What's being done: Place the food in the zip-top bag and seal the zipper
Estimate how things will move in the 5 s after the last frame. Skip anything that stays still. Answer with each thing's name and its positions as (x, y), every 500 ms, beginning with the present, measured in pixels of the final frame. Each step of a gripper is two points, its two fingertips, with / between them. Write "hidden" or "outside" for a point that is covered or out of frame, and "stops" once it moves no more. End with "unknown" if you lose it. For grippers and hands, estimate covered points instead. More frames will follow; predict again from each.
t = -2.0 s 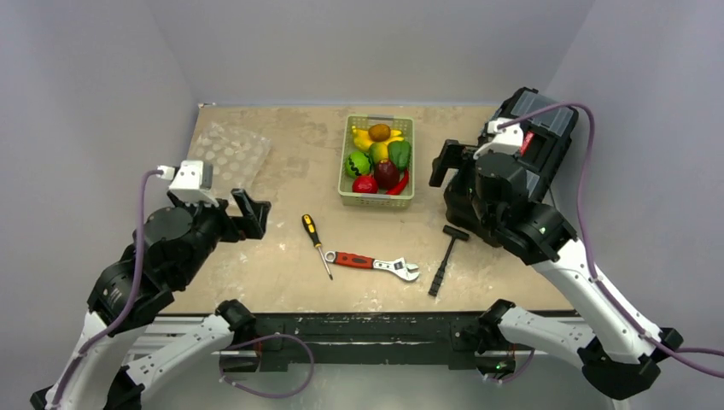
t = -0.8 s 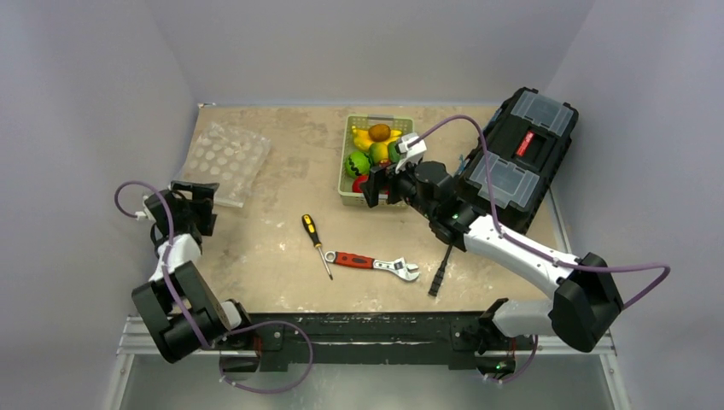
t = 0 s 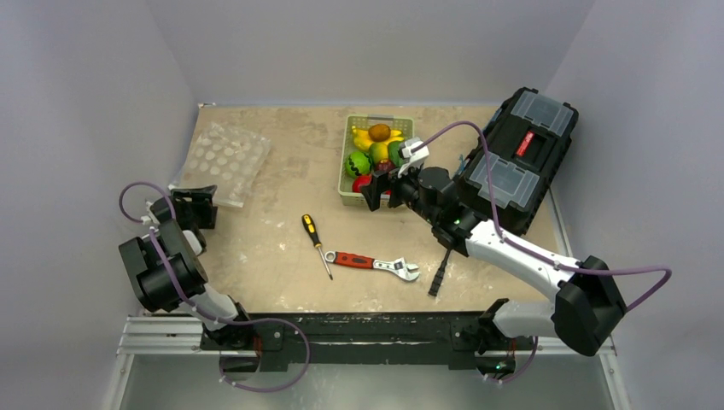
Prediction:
clear polka-dot zip-top bag: (224, 163) (228, 157) (229, 156) (230, 156) (230, 156) (230, 156) (225, 158) (216, 174) (201, 218) (197, 224) (209, 222)
robot's left gripper: (214, 206)/(213, 187) (215, 189)/(215, 187) (198, 187)/(199, 186) (221, 214)/(235, 186) (224, 205)/(223, 180) (221, 195)/(219, 176) (217, 179)/(216, 171) (197, 170)/(197, 169) (198, 206)/(199, 206) (205, 202)/(205, 202) (226, 200)/(226, 200)
robot's right gripper: (360, 187)/(390, 173) (359, 187)/(389, 174) (327, 213)/(356, 196) (324, 223)/(354, 205) (328, 225)/(357, 205) (326, 227)/(355, 207) (326, 228)/(355, 208) (322, 235)/(351, 216) (283, 246)/(313, 223) (246, 201)/(280, 178) (238, 219)/(264, 195)

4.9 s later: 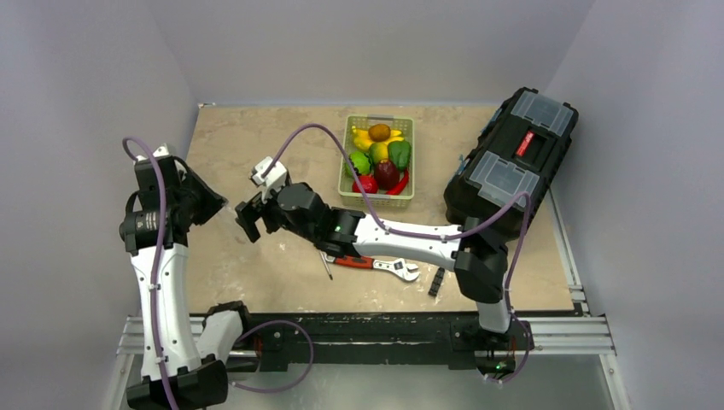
clear polka-dot zip-top bag: (207, 223) (219, 216) (236, 213) (245, 207) (240, 197) (238, 196) (244, 192) (250, 190) (259, 187) stops
robot's left gripper: (224, 200)/(225, 199) (228, 200)/(242, 189) (202, 185)/(236, 165) (227, 170)/(249, 160) (237, 160)/(251, 155) (247, 160)/(255, 157) (260, 162)/(260, 162) (270, 167)/(270, 166) (272, 169)/(273, 169) stops
robot's right gripper: (237, 218)/(264, 193) (247, 203)/(248, 202) (273, 194)/(274, 194) (272, 185)/(274, 185) (268, 179)/(269, 179) (268, 181)/(269, 181) (274, 185)/(280, 185) (285, 165)/(296, 165) (301, 160)/(311, 159) (293, 152)/(324, 146) (349, 146)/(381, 138)

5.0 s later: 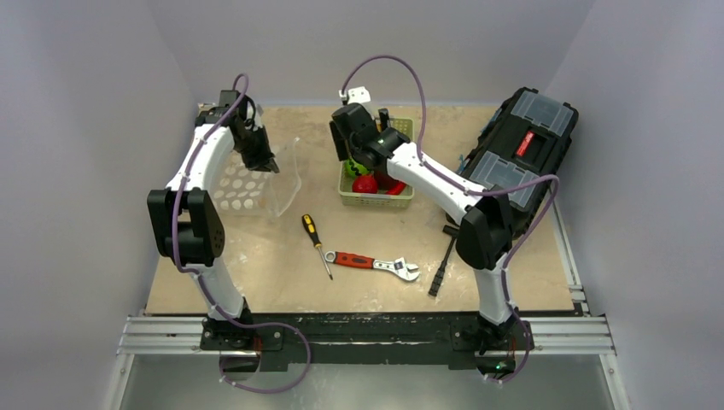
dark red apple: (387, 174) (387, 174) (387, 175) (383, 174) (364, 164) (345, 155) (291, 184) (288, 182) (285, 177) (273, 181) (266, 186)
robot's right gripper: (349, 147)/(381, 139) (381, 170)/(405, 163) (378, 163)/(400, 158) (377, 168)/(394, 165) (381, 164)/(398, 161) (351, 145)/(367, 146) (291, 181)/(301, 181) (294, 165)/(304, 169) (288, 169)/(298, 174) (282, 167)/(297, 175) (295, 154)/(311, 156)

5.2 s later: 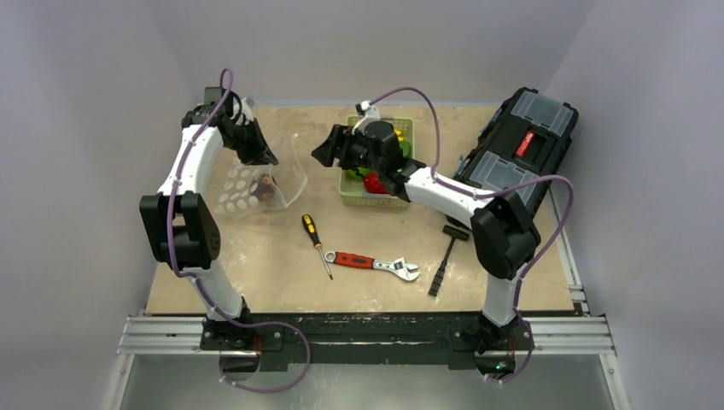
dark red apple: (264, 188) (264, 188) (264, 188) (264, 188) (264, 188) (264, 188) (264, 188) (264, 187) (263, 188) (259, 190) (243, 201)
small green toy watermelon: (359, 165) (359, 165) (358, 165) (357, 165) (356, 159) (355, 151) (341, 150) (309, 163) (288, 171) (281, 172) (267, 185)
robot's right gripper: (313, 153)/(331, 153) (357, 172)/(384, 166) (352, 168)/(378, 157) (352, 170)/(375, 159) (348, 172)/(368, 163) (350, 166)/(369, 157) (329, 157)/(349, 149) (289, 178)/(307, 174) (279, 164)/(296, 163) stops

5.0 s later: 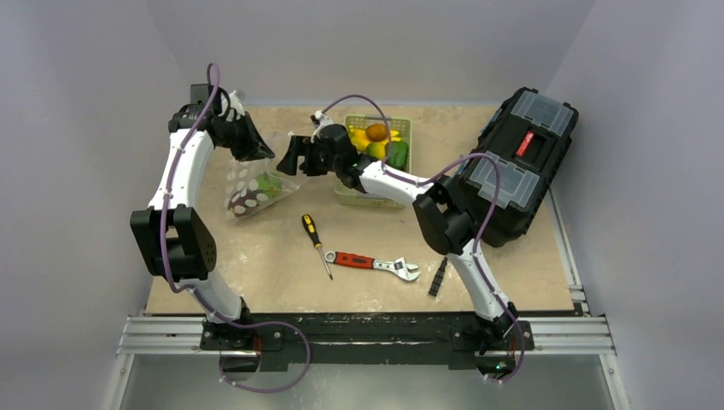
small green toy watermelon: (266, 186) (257, 180) (253, 179) stops
bright red tomato: hidden (372, 182) (372, 182) (372, 183) (372, 183) (362, 173) (321, 160) (289, 170) (283, 172) (274, 179) (265, 187)
robot's right gripper: (278, 168)/(299, 167) (302, 161)/(326, 155) (355, 176)/(385, 171) (359, 187)/(389, 180) (363, 189)/(385, 183) (357, 175)/(377, 170) (317, 159)/(333, 157) (281, 178)/(294, 174) (276, 173)/(291, 171) (273, 179)/(294, 174) (277, 170)/(299, 163)

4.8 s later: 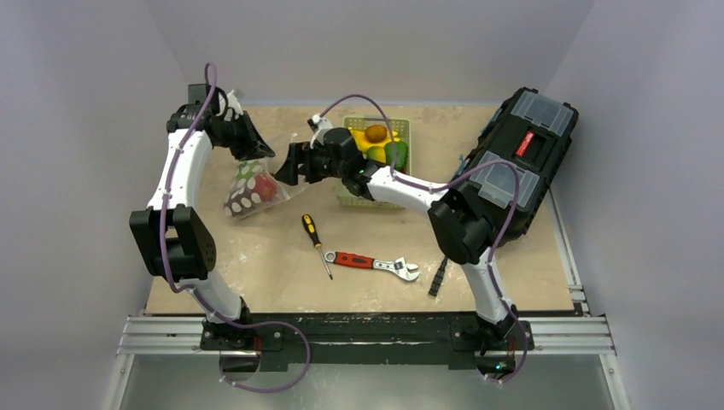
green-yellow mango: (376, 156) hidden hidden hidden (376, 156) (374, 155) (373, 155) (371, 155) hidden hidden (329, 171)
robot's left gripper: (273, 153)/(274, 153) (273, 153)/(274, 153) (274, 153)/(274, 153) (274, 153)/(274, 152) (274, 153)/(274, 152) (274, 153)/(275, 152) (274, 153)/(275, 152) (275, 154)/(275, 154) (275, 154)/(275, 154) (280, 159)/(280, 159) (278, 175)/(278, 175)
robot's right gripper: (275, 177)/(296, 172) (294, 169)/(317, 160) (342, 161)/(372, 159) (366, 153)/(398, 151) (360, 160)/(386, 152) (364, 156)/(384, 147) (361, 155)/(383, 146) (363, 160)/(379, 153) (364, 162)/(380, 154) (348, 164)/(366, 157) (327, 171)/(345, 164)

